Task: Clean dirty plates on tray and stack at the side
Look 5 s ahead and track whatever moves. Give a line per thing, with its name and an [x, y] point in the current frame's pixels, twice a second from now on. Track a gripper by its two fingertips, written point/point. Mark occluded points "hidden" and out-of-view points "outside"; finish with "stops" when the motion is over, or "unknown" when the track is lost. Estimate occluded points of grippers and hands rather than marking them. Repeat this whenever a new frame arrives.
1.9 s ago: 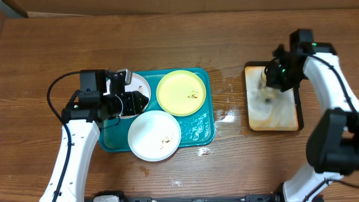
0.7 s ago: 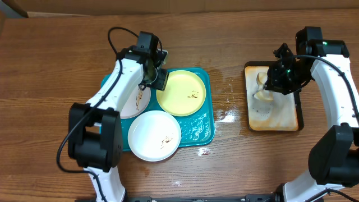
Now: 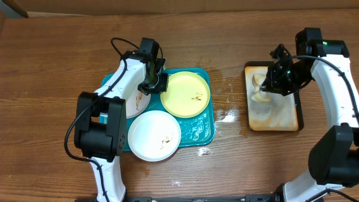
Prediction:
yellow sponge: [261, 88] [221, 93] [188, 97] [190, 97] [203, 94] [195, 87] [193, 88] [194, 92] [198, 96] [205, 99] [204, 90]
robot's right gripper: [261, 90]/[261, 90] [221, 86]/[221, 86] [186, 101]/[186, 101] [193, 97]/[193, 97] [206, 95]/[206, 95] [194, 88]/[194, 88] [206, 86]/[206, 86] [202, 91]/[202, 91] [184, 97]/[184, 97] [205, 104]/[205, 104] [213, 96]/[213, 96]

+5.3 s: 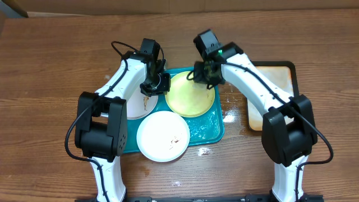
yellow plate: [190, 94] [191, 93] [193, 94] [195, 94] [198, 90] [181, 75] [157, 65] [165, 54] [168, 53] [170, 54] [172, 55]
yellow sponge: [203, 82] [231, 80] [245, 80] [258, 79] [258, 79] [258, 81] [261, 92] [272, 100] [273, 100] [277, 100] [277, 100]
robot's left gripper: [165, 93]/[165, 93] [165, 91]/[165, 91] [161, 91]/[174, 90] [172, 92]/[176, 91] [176, 91]/[177, 91] [153, 71]/[153, 71] [134, 52]/[134, 52] [153, 47]/[153, 47] [156, 44]/[156, 44] [159, 45]/[159, 45] [160, 45]/[160, 45]
robot's right gripper: [204, 80]/[204, 80] [234, 78]/[234, 78] [261, 75]/[261, 75] [262, 76]/[262, 76] [261, 77]/[261, 77] [261, 77]/[261, 77] [267, 91]/[267, 91] [277, 97]/[277, 97] [279, 97]/[279, 97] stops

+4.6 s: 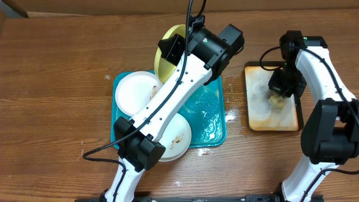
yellow plate: [171, 54] [173, 55] [177, 57] [177, 65] [140, 56] [101, 66] [72, 89] [67, 98] [64, 100] [67, 95] [67, 95]
robot's left gripper: [160, 45]/[160, 45] [161, 45]/[161, 45] [167, 48]/[167, 48] [163, 62]/[163, 62] [114, 57]/[114, 57] [48, 69]/[48, 69] [54, 106]/[54, 106] [47, 124]/[49, 121] [49, 118]/[55, 108] [45, 102]/[51, 94] [111, 80]/[118, 79]

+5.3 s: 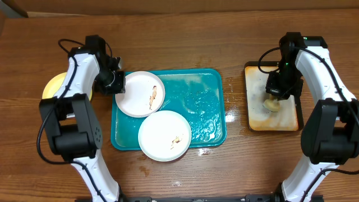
robot's left gripper: [117, 93]/[123, 92] [116, 93]/[124, 92] [113, 89]/[122, 88] [106, 87]/[116, 86] [112, 87]/[122, 87] [116, 91]/[125, 91] [109, 88]/[119, 88] [106, 86]/[116, 86] [112, 94]/[121, 94] [117, 94]/[123, 94] [117, 91]/[124, 90]

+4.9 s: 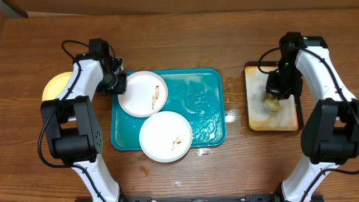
pale pink plate: [142, 94] [146, 94] [148, 94] [151, 88] [152, 86] [152, 86] [160, 85] [167, 92] [172, 93] stops
yellow sponge: [272, 104] [272, 104] [271, 99] [262, 100] [257, 101] [257, 89] [211, 86] [173, 86] [175, 98] [190, 98] [182, 89]
robot's left gripper: [117, 91]/[124, 91] [124, 93]/[125, 93] [126, 93]/[126, 93] [127, 85]/[127, 85] [128, 85]/[128, 85] [128, 86]/[128, 86] [136, 84]/[136, 84] [145, 91]/[145, 91] [149, 92]/[149, 92] stops
robot's right gripper: [275, 100]/[275, 100] [275, 100]/[275, 100] [274, 94]/[274, 94] [264, 90]/[264, 90] [257, 97]/[257, 97] [258, 86]/[258, 86] [210, 89]/[210, 88] [174, 89]/[174, 89] [172, 100]/[172, 100] [194, 98]/[194, 98] [178, 84]/[178, 84]

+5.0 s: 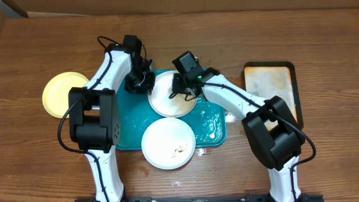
pale pink plate: [173, 94] [173, 95] [174, 96] [174, 96] [173, 97] [177, 98] [179, 98] [179, 98] [178, 97] [168, 91] [160, 82]
yellow sponge: [182, 89] [187, 98] [188, 90] [184, 92] [176, 101] [180, 96] [191, 87] [206, 74] [236, 67] [260, 81] [258, 97]
robot's left gripper: [150, 94]/[150, 94] [150, 94]/[150, 94] [153, 94]/[153, 94] [151, 94]/[151, 94] [150, 95]/[150, 95] [152, 95]/[152, 95] [157, 95]/[157, 95] [156, 96]/[156, 96] [154, 95]/[154, 95] [145, 83]/[145, 83] [138, 77]/[138, 77]
robot's right gripper: [178, 84]/[178, 84] [191, 97]/[191, 97] [199, 93]/[199, 93] [193, 77]/[193, 77] [182, 98]/[182, 98] [176, 91]/[176, 91] [203, 94]/[203, 94] [205, 84]/[205, 84] [244, 63]/[244, 63] [267, 77]/[267, 77] [260, 94]/[260, 94]

